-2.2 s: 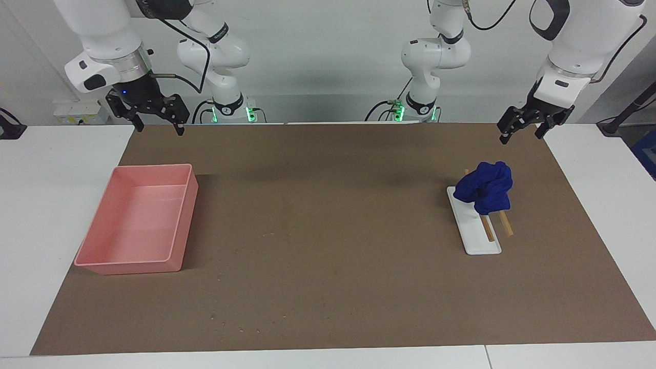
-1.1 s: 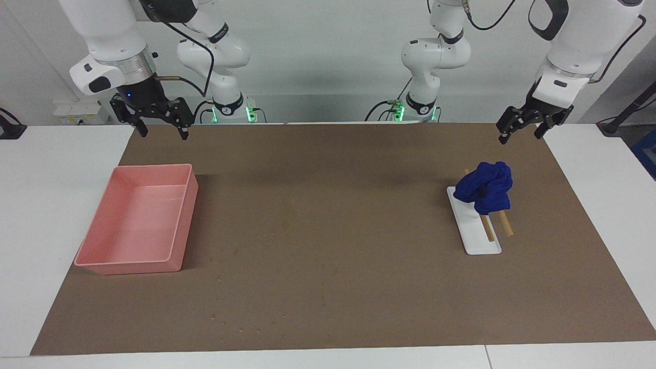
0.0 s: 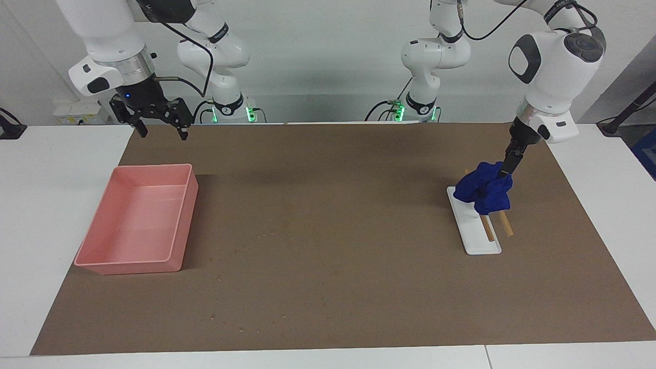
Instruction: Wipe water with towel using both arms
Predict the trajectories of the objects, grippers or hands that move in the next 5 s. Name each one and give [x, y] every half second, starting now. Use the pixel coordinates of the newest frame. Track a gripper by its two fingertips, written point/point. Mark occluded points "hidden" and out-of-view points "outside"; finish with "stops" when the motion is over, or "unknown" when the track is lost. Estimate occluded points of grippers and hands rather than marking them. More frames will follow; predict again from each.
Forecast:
blue towel: [486, 187] [486, 187] [485, 188] [484, 186] [470, 178] [412, 166] [342, 157] [305, 143] [294, 133] [295, 130] [286, 137]
robot's left gripper: [502, 178]/[505, 155] [503, 188]/[498, 165] [497, 189]/[493, 171] [497, 179]/[496, 174] [478, 168]/[478, 164] [426, 157]/[427, 153] [351, 147]/[350, 144] [316, 130]/[315, 127] [291, 113]/[290, 110] [293, 113]/[292, 110] [300, 117]/[295, 109]
robot's right gripper: [146, 135]/[184, 137] [147, 135]/[184, 137] [147, 135]/[185, 137] [148, 135]/[186, 137] [148, 135]/[186, 137] [188, 127]/[220, 134] [253, 113]/[274, 126] [282, 118]/[297, 135] [287, 125]/[301, 141] [294, 134]/[297, 138] [295, 136]/[295, 136]

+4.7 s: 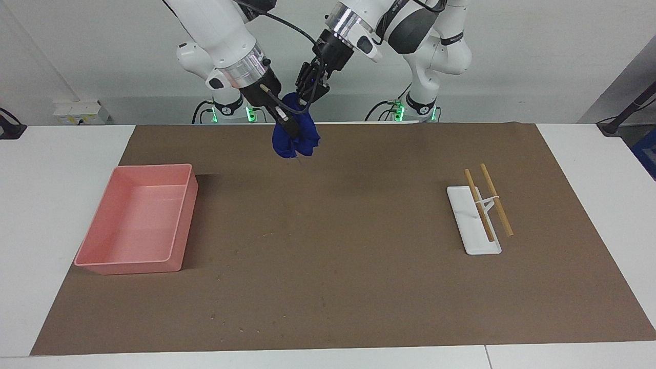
blue towel: [294, 129] [279, 144] [266, 167] [239, 223] [251, 243] [262, 240] [270, 236] [275, 225] [283, 197] [292, 175] [305, 158]
robot's left gripper: [293, 112]/[292, 109] [317, 125]/[306, 110] [354, 140]/[352, 122] [408, 148]/[415, 130] [441, 144]/[465, 133] [477, 138]/[509, 134] [488, 139]/[521, 135] [492, 146]/[524, 142] [484, 146]/[517, 143] stops
robot's right gripper: [296, 136]/[296, 137] [291, 138]/[291, 138] [268, 167]/[268, 167] [241, 225]/[241, 225] [250, 243]/[250, 243] [272, 239]/[272, 239] [295, 229]/[295, 229] [297, 206]/[297, 206] [300, 181]/[300, 181] [315, 156]/[315, 156] [308, 147]/[308, 147]

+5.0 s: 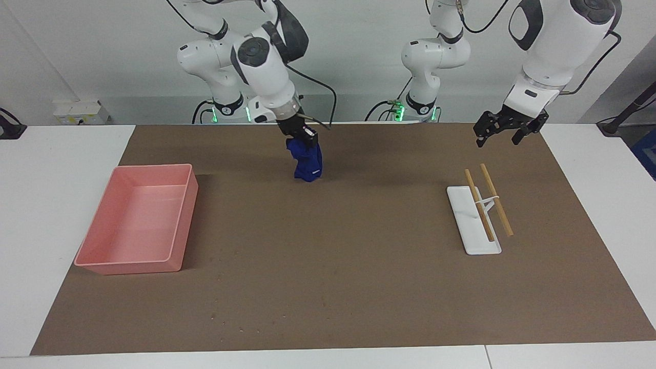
blue towel: [305, 158] [239, 159] [170, 168] [130, 187] [145, 207] [154, 213] stops
robot's right gripper: [306, 146]/[306, 146] [234, 142]/[234, 142] [149, 157]/[149, 157] [112, 178]/[112, 178] [141, 202]/[141, 202] [148, 204]/[158, 206] [127, 178]/[158, 182] [156, 145]/[191, 148] [165, 128]/[202, 133] [156, 129]/[191, 134] [152, 130]/[187, 135]

